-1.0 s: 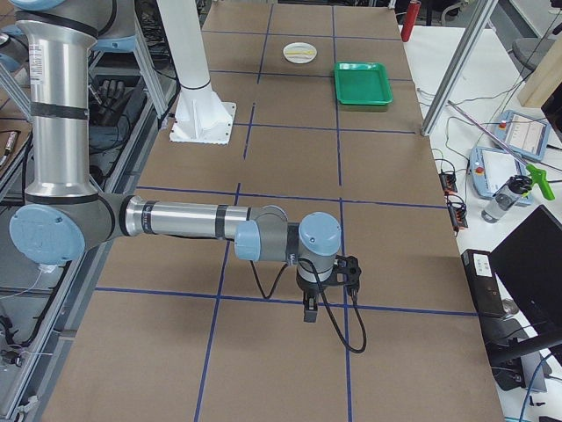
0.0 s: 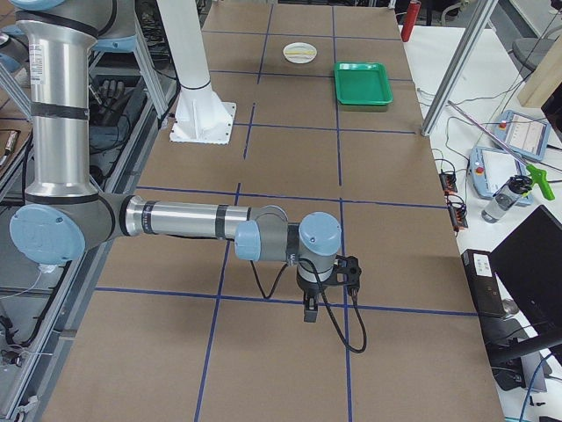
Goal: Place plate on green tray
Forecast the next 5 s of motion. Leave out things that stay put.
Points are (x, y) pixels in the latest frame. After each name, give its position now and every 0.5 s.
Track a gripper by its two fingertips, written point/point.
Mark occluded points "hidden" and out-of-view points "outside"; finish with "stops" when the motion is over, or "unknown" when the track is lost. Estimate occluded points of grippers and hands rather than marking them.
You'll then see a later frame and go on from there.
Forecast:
white plate with utensils: (299, 53) (299, 53) (299, 53) (299, 53) (305, 49) (312, 46) (335, 47) (348, 59) (360, 71) (363, 78) (362, 82)
right gripper: outside outside (305, 42)/(305, 38) (305, 46)/(305, 43) (309, 43)/(309, 40) (315, 38)/(315, 36) (337, 38)/(337, 36) (350, 49)/(350, 48) (363, 61)/(363, 59) (367, 65)/(367, 62) (368, 67)/(368, 62)

